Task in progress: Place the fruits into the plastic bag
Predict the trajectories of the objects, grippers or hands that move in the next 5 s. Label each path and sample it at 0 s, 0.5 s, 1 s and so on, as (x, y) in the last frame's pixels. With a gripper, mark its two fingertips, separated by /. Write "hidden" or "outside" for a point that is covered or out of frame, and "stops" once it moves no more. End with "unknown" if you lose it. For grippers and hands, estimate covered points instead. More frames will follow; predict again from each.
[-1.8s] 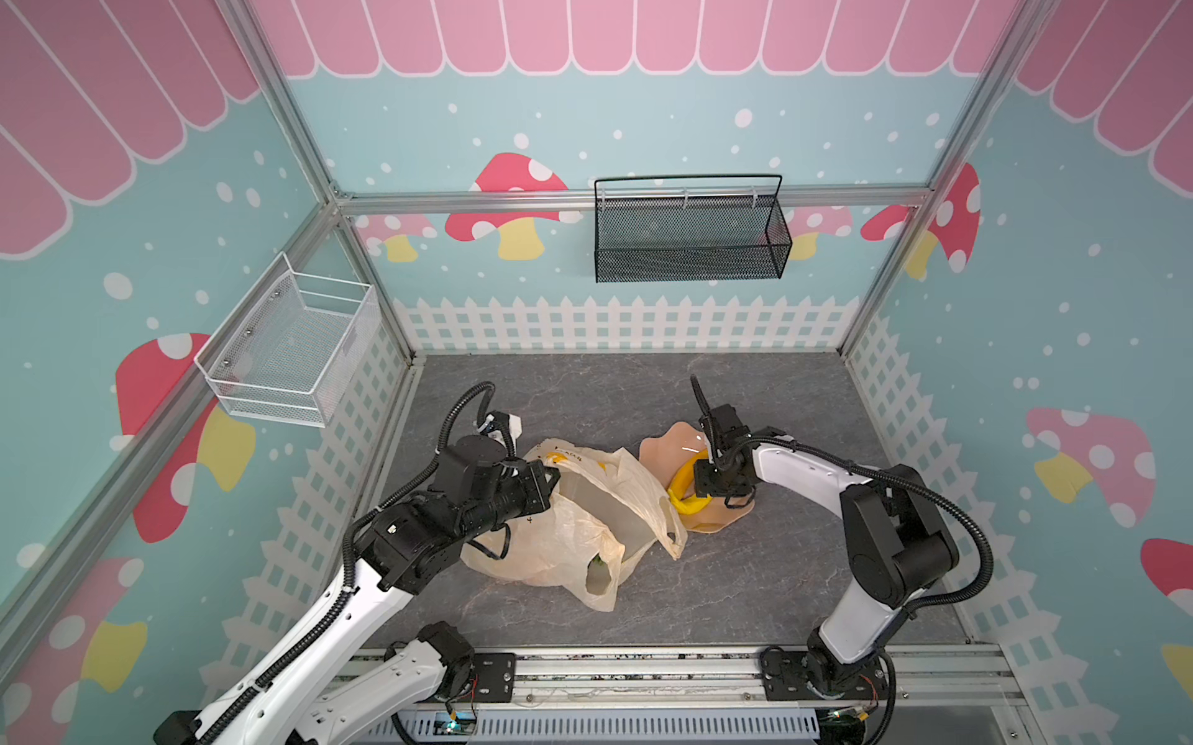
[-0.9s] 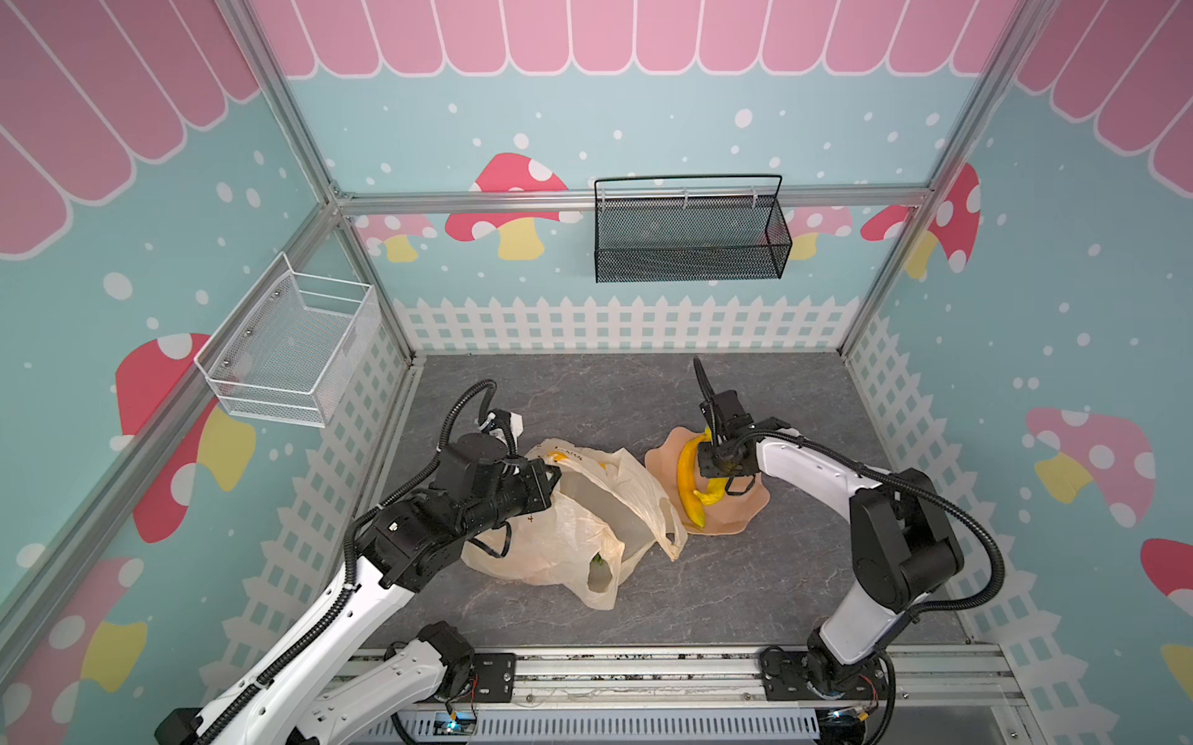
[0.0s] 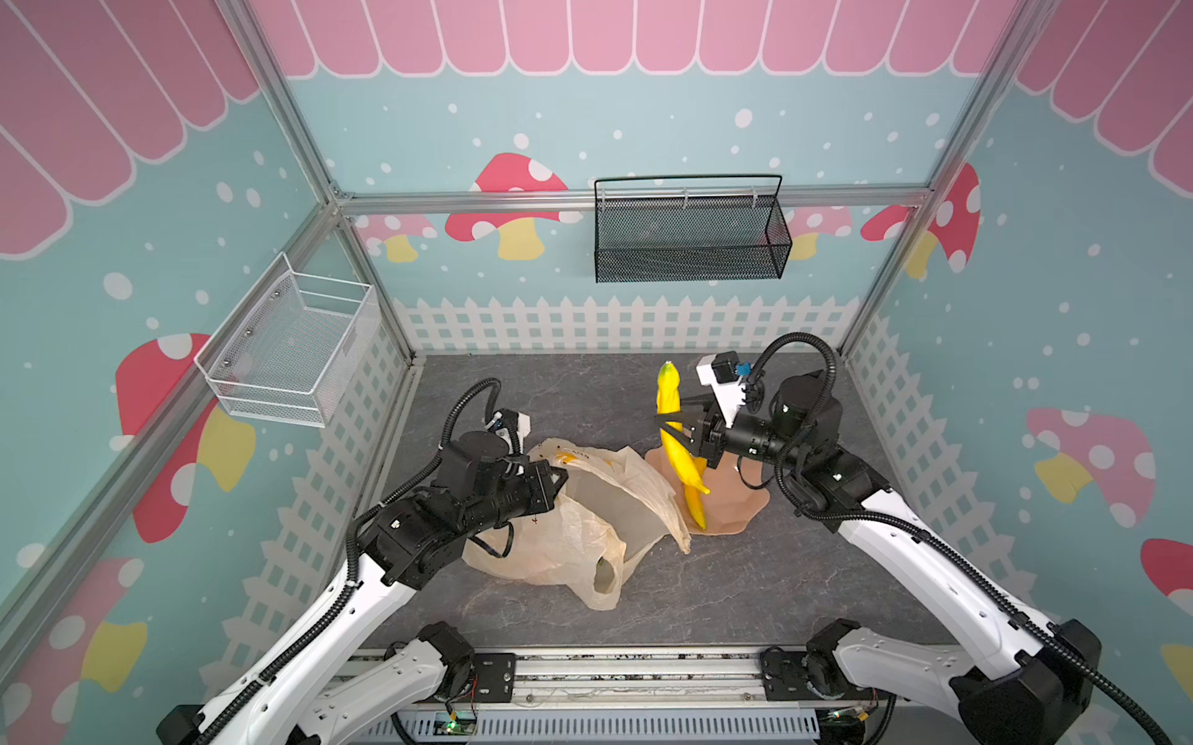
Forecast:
yellow banana: (675, 428) (647, 495) (632, 526) (630, 529) (628, 531) (620, 523) hidden hidden hidden hidden hidden
beige plastic bag: (576, 521) (573, 521) (569, 521) (566, 521) stops
robot's right gripper: (656, 417)/(664, 406) (616, 490)/(621, 474) (610, 525)/(615, 509) (616, 525)/(622, 511) (609, 535)/(616, 520) (599, 528)/(607, 514) (561, 509)/(570, 497) (539, 525)/(551, 508) (541, 524)/(560, 494) (561, 527)/(583, 492) (589, 518)/(613, 480)

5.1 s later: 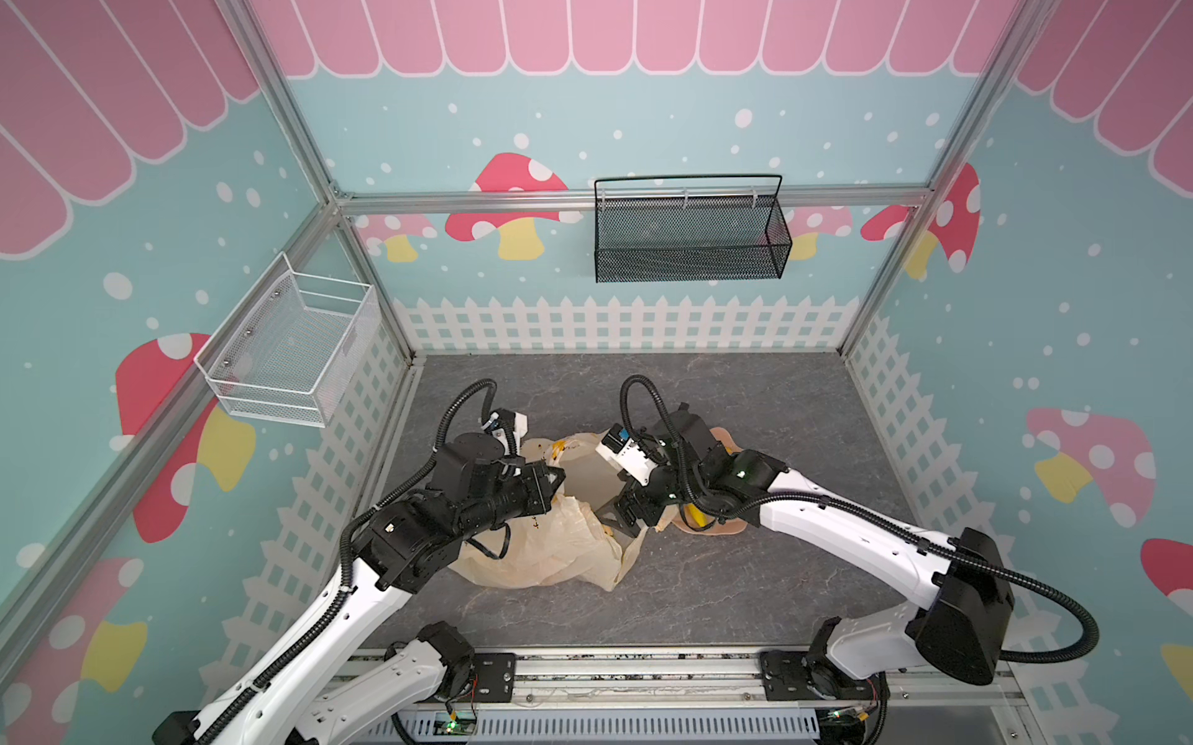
curved yellow banana: (697, 488) (697, 488) (697, 488) (698, 487) (701, 486) (704, 473) (708, 419) (657, 418) (624, 448) (610, 493) (616, 508)
robot's right gripper: (595, 516)/(620, 478) (617, 497)/(642, 460) (683, 459)/(718, 456) (684, 483)/(712, 482) (687, 495)/(707, 494) (693, 484)/(706, 483) (698, 418)/(712, 416) (637, 450)/(645, 439) (617, 485)/(624, 472) (613, 529)/(619, 516) (612, 537)/(619, 524)

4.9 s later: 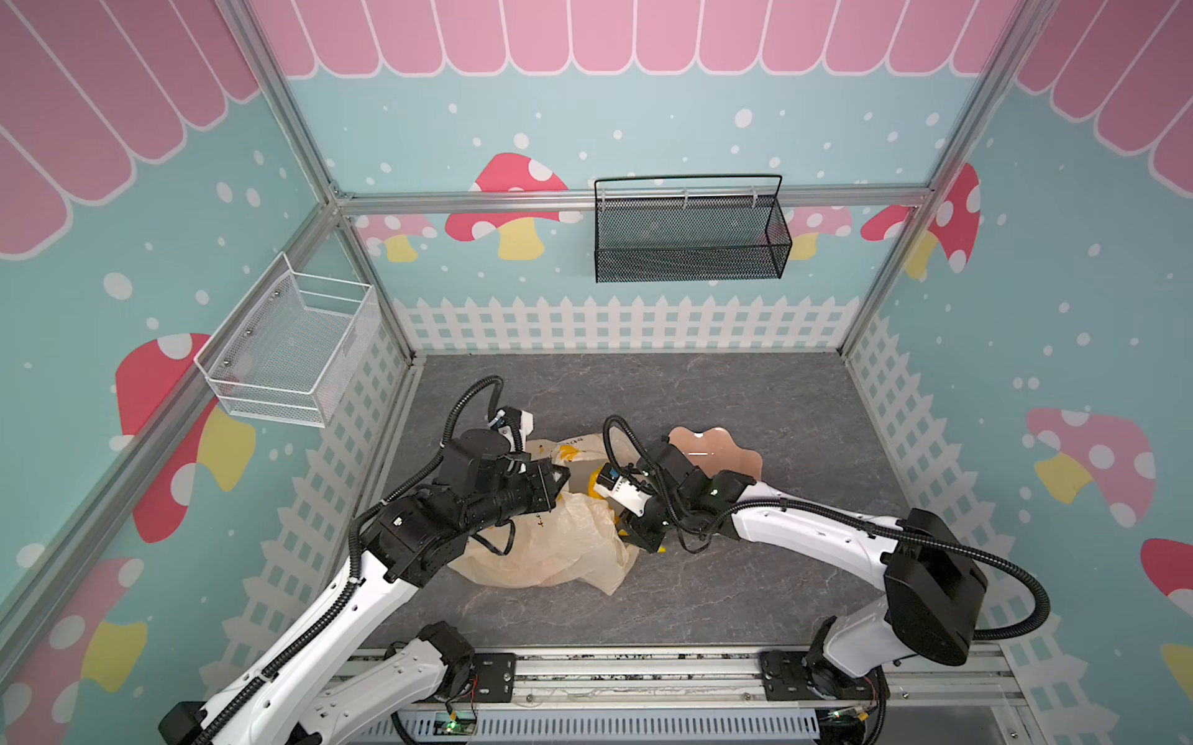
curved yellow banana: (617, 507) (611, 516) (601, 516) hidden hidden (576, 488) (579, 491) hidden hidden hidden hidden
robot's left gripper: (568, 473)/(568, 473) (570, 471)/(570, 471) (571, 471)/(571, 471) (569, 470)/(569, 470) (566, 472)/(566, 472) (561, 477)/(561, 477) (566, 477)/(566, 477) (573, 473)/(573, 473) (564, 473)/(585, 471) (592, 474)/(629, 476) (626, 507)/(661, 536)
robot's right gripper: (613, 535)/(620, 522) (593, 540)/(599, 527) (577, 540)/(584, 528) (547, 524)/(558, 512) (542, 534)/(561, 510) (562, 540)/(581, 509) (587, 512)/(613, 477) (625, 488)/(660, 456) (641, 486)/(664, 463) (639, 488)/(654, 472) (642, 490)/(652, 479)

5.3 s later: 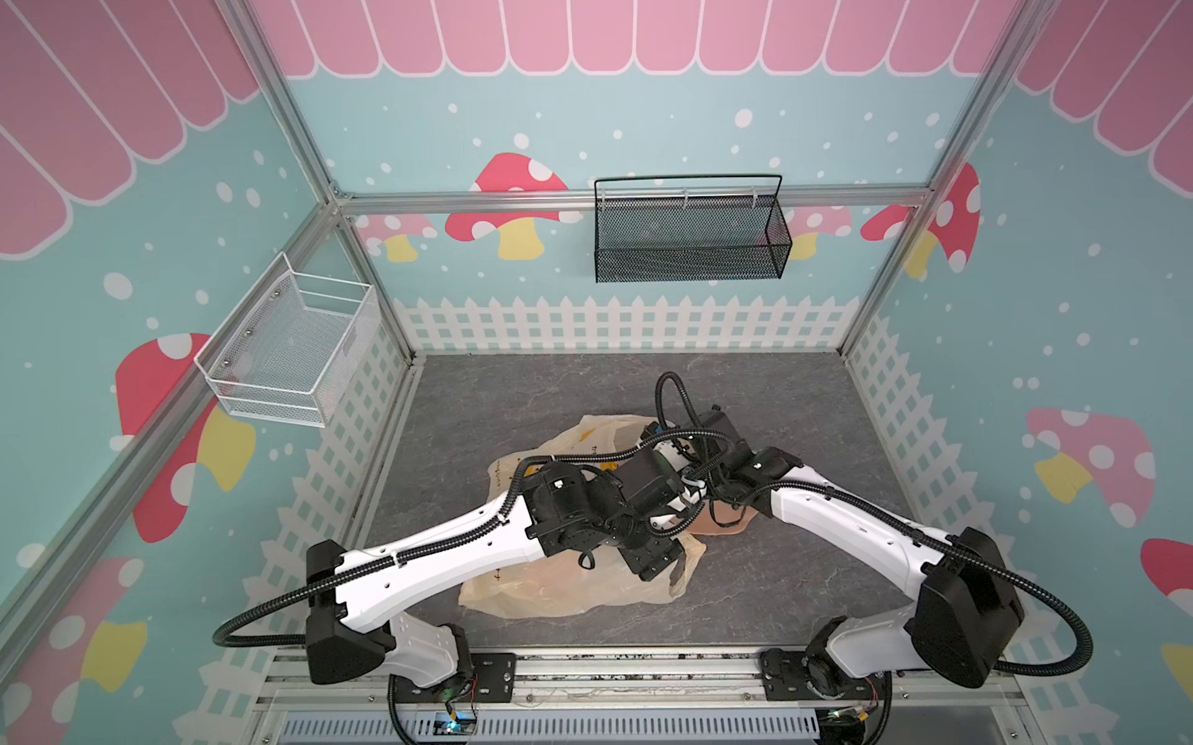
beige plastic bag: (576, 523) (575, 522) (573, 521) (572, 521) (572, 521) (573, 521) (574, 521) (574, 516) (570, 501) stops
robot's left gripper: (649, 517)/(675, 556) (663, 543)/(682, 589) (665, 559)/(675, 585) (672, 581)/(672, 581) (669, 575)/(690, 615) (673, 586)/(695, 625) (678, 603)/(683, 611) (679, 581)/(679, 582) (603, 505)/(603, 505) (563, 474)/(563, 474) (574, 480)/(574, 481)
robot's right gripper: (644, 497)/(653, 487) (646, 494)/(655, 486) (647, 492)/(656, 484) (651, 487)/(659, 481) (653, 491)/(659, 487) (653, 493)/(658, 489) (656, 496)/(659, 493) (661, 488)/(662, 487) (661, 426)/(662, 426) (655, 425)/(679, 413) (683, 509)/(716, 494)

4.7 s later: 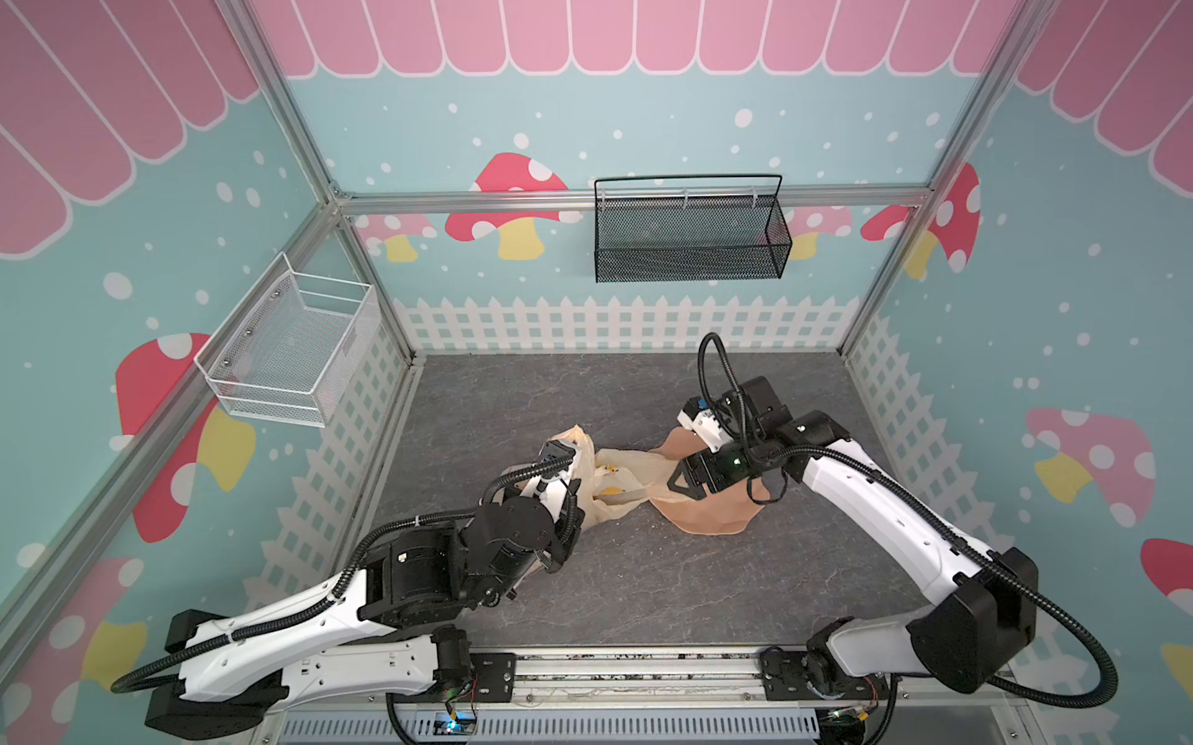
beige plastic bag: (572, 497) (572, 497) (571, 497) (590, 470) (601, 463) (602, 472) (602, 478) (602, 479) (602, 479) (604, 460) (604, 448)
robot's left gripper: (578, 482)/(578, 482) (576, 482)/(576, 482) (568, 485)/(568, 485) (532, 455)/(533, 456) (538, 433)/(539, 433) (518, 444)/(556, 460) (551, 390)/(611, 398) (572, 409)/(630, 418) (595, 415)/(617, 420) (552, 398)/(553, 398) (517, 397)/(517, 397)
robot's right gripper: (670, 486)/(701, 471) (679, 497)/(712, 482) (686, 479)/(687, 478) (677, 372)/(679, 372) (662, 376)/(663, 375) (656, 393)/(658, 393) (656, 397)/(657, 397) (657, 399)/(659, 399) (659, 405)/(661, 404) (665, 370)/(666, 370) (684, 359)/(685, 359)

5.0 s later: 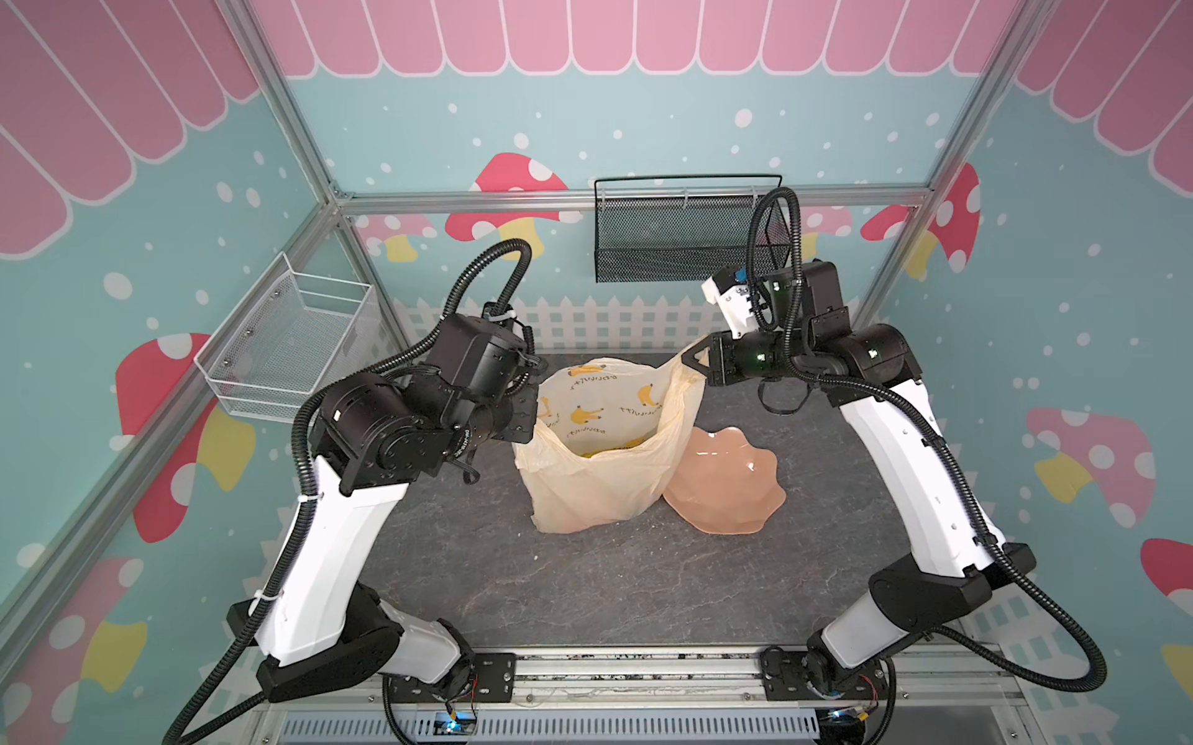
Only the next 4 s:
beige plastic bag: (604, 447) (602, 466) (605, 473) stops
robot's left gripper: (518, 396)/(518, 396) (543, 420)/(543, 420) (527, 404)/(563, 412) (491, 389)/(546, 398) (409, 408)/(469, 391) (412, 483)/(458, 462) (454, 460)/(500, 454) (452, 434)/(497, 427) (454, 439)/(499, 433)
robot's right gripper: (684, 358)/(686, 358) (675, 399)/(677, 399) (660, 374)/(682, 371) (681, 342)/(720, 335) (758, 352)/(804, 355) (787, 441)/(834, 445) (778, 458)/(825, 458) (769, 450)/(816, 447) (770, 450)/(817, 447)

